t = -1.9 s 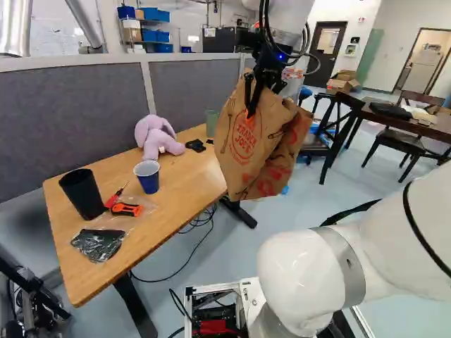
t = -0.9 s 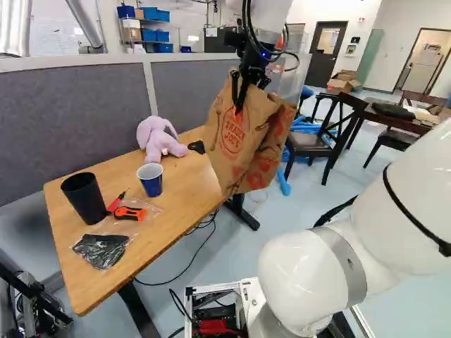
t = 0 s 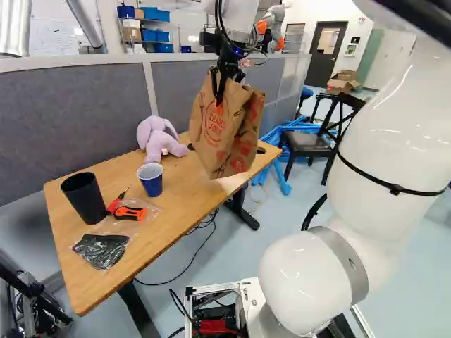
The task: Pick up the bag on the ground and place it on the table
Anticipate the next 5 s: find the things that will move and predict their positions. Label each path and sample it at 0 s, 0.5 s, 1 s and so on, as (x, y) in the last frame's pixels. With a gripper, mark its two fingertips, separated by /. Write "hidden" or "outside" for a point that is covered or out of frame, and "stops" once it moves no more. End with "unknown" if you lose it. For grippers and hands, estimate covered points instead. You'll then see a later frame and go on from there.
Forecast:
brown Trader Joe's paper bag: (225, 126) (223, 123) (225, 120) (226, 118) (226, 115) (225, 114) (222, 113) (220, 113) (218, 114) (216, 116) (215, 125)
robot's right gripper: (218, 113)/(219, 113) (216, 111)/(217, 111) (216, 111)/(216, 111) (216, 111)/(216, 111) (215, 111)/(216, 111) (215, 111)/(215, 111) (215, 111)/(215, 110) (215, 111)/(214, 110) (214, 111)/(214, 110) (214, 112)/(214, 112) (214, 121)/(213, 121)

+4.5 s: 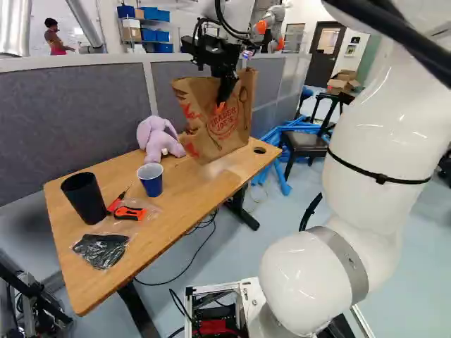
brown Trader Joe's paper bag: (216, 116) (215, 125) (215, 134) (214, 141) (214, 147) stops
robot's right gripper: (214, 112)/(214, 112) (214, 121)/(213, 121) (214, 130)/(213, 130) (214, 138)/(213, 138) (214, 143)/(213, 143) (221, 145)/(207, 137) (225, 141)/(204, 130) (226, 133)/(204, 121) (226, 125)/(204, 111) (227, 117)/(204, 101) (227, 115)/(205, 100)

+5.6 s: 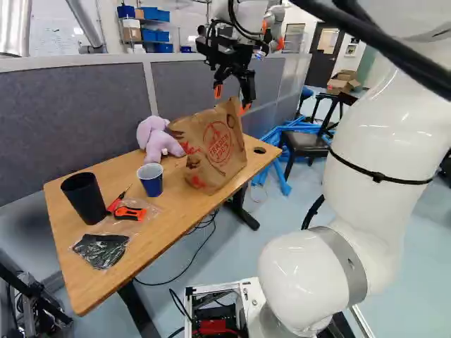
robot's right gripper: (237, 115)/(216, 99) (245, 113)/(225, 98) (254, 113)/(235, 98) (263, 114)/(245, 98) (267, 114)/(250, 98) (266, 116)/(251, 99) (262, 121)/(252, 102) (257, 128)/(253, 107) (251, 135)/(256, 112) (244, 141)/(259, 120) (239, 145)/(261, 128)

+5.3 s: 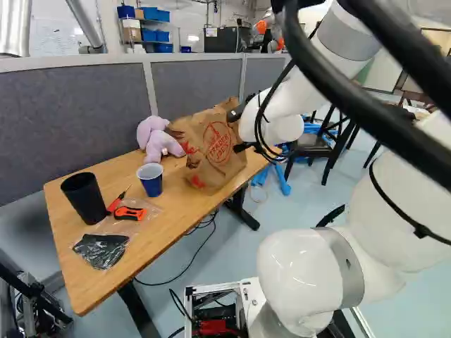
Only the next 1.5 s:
robot's right gripper: (237, 147)/(262, 133) (235, 149)/(263, 141) (234, 151)/(264, 146) (233, 151)/(264, 150)

